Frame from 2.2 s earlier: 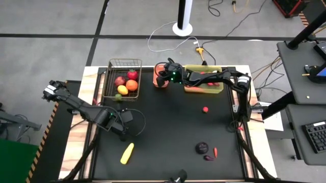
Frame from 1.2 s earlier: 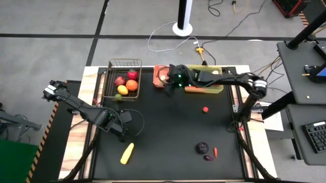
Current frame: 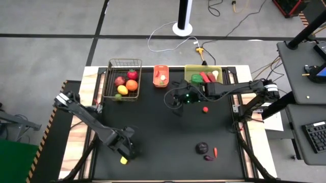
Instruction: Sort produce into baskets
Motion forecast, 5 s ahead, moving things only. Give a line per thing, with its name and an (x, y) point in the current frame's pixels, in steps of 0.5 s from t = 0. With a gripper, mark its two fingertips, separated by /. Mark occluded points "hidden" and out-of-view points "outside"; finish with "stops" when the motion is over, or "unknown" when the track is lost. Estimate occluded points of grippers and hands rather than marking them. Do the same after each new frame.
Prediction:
yellow squash: (127, 154) (127, 154) (127, 154) (125, 153) (126, 144) (136, 132) (145, 122) (149, 121) (150, 119) (150, 118) (153, 118)
left gripper: (122, 153)/(134, 146) (121, 153)/(133, 152) (123, 152)/(132, 154) (122, 151)/(129, 154) (126, 146)/(129, 140) (138, 135)/(139, 128) (149, 125)/(149, 118) (154, 124)/(153, 118) (153, 122)/(153, 116) (153, 122)/(153, 115) (154, 119)/(152, 111)
right gripper: (175, 103)/(175, 94) (175, 103)/(175, 95) (175, 103)/(175, 95) (175, 104)/(174, 95) (176, 109)/(175, 100) (170, 118)/(168, 107) (165, 126)/(161, 114) (161, 128)/(155, 115) (155, 125)/(152, 113) (152, 124)/(150, 113) (151, 121)/(151, 115)

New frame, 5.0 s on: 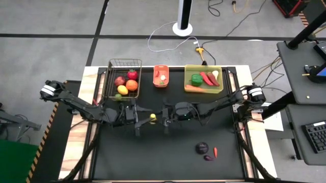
yellow squash: (153, 118) (172, 94) (187, 79) (190, 77) stops
right gripper: (151, 120)/(151, 115) (171, 97)/(171, 91) (185, 83)/(188, 77) (188, 80)/(193, 74) (189, 84)/(195, 76) (193, 94)/(197, 85) (198, 108)/(200, 98) (201, 115)/(203, 105) (203, 114)/(204, 105) (204, 113)/(205, 106) (204, 112)/(205, 107)

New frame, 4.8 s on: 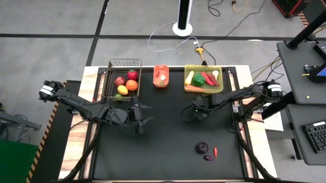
red strawberry: hidden hidden hidden (168, 113) (163, 116) (163, 116) (163, 116) (162, 116) (162, 115) (162, 115) (159, 111)
left gripper: (154, 117)/(153, 107) (154, 117)/(153, 107) (154, 128)/(154, 117) (155, 127)/(156, 116) (159, 124)/(159, 113) (160, 123)/(159, 112) (161, 122)/(158, 111) (161, 121)/(159, 110) (161, 121)/(159, 111) (162, 119)/(160, 112) (159, 113)/(157, 109)
right gripper: (204, 112)/(205, 107) (204, 112)/(205, 107) (189, 112)/(189, 107) (168, 115)/(167, 111) (164, 118)/(162, 114) stops

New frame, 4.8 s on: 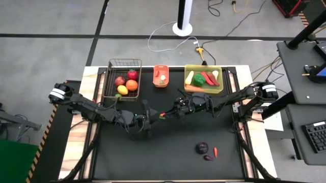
red strawberry: (162, 115) (153, 105) (144, 95) (134, 88) (127, 89) hidden hidden hidden hidden hidden hidden
left gripper: (162, 117)/(161, 113) (154, 107)/(152, 102) (146, 97)/(143, 92) (136, 91)/(132, 86) (128, 92)/(126, 87) (130, 94)/(126, 86) (134, 97)/(130, 88) (140, 100)/(136, 92) (145, 104)/(141, 96) (146, 104)/(143, 96) (148, 105)/(145, 96)
right gripper: (164, 117)/(162, 113) (165, 116)/(163, 112) (166, 115)/(164, 111) (167, 115)/(165, 110) (167, 115)/(165, 111) (168, 116)/(166, 111) (176, 123)/(173, 116) (185, 130)/(181, 122) (194, 138)/(190, 128) (198, 146)/(194, 135) (203, 154)/(198, 143)

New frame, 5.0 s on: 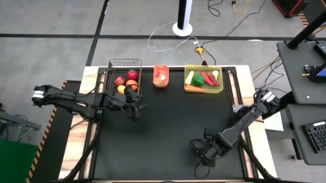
dark purple cabbage: (202, 148) (202, 148) (201, 148) (200, 147) (197, 144) hidden hidden hidden (211, 77) stops
left gripper: (148, 105)/(145, 96) (148, 105)/(145, 96) (148, 105)/(145, 97) (148, 105)/(145, 97) (150, 108)/(147, 99) (149, 113)/(148, 105) (149, 118)/(149, 109) stops
right gripper: (203, 154)/(198, 143) (204, 154)/(198, 143) (203, 153)/(198, 143) (202, 152)/(197, 143) (199, 149)/(194, 139) (195, 113)/(193, 103) (192, 83)/(194, 74) (199, 82)/(202, 73) (206, 82)/(210, 72) (206, 87)/(209, 78) (201, 97)/(204, 87)

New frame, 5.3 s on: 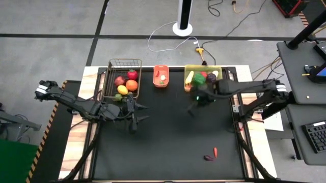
left gripper: (150, 116)/(149, 108) (150, 116)/(149, 107) (149, 116)/(149, 107) (149, 116)/(149, 107) (150, 116)/(149, 106) (150, 115)/(149, 106) (150, 115)/(149, 106) (149, 115)/(148, 106) (147, 114)/(146, 105) (141, 109)/(139, 101) (141, 109)/(139, 101)
right gripper: (199, 103)/(200, 92) (198, 132)/(195, 123) (206, 150)/(201, 142) (214, 153)/(208, 148) (217, 153)/(211, 150) (217, 153)/(213, 151) (212, 148)/(209, 146) (195, 125)/(193, 123) (172, 94)/(172, 91) (161, 81)/(161, 78) (160, 81)/(160, 77)

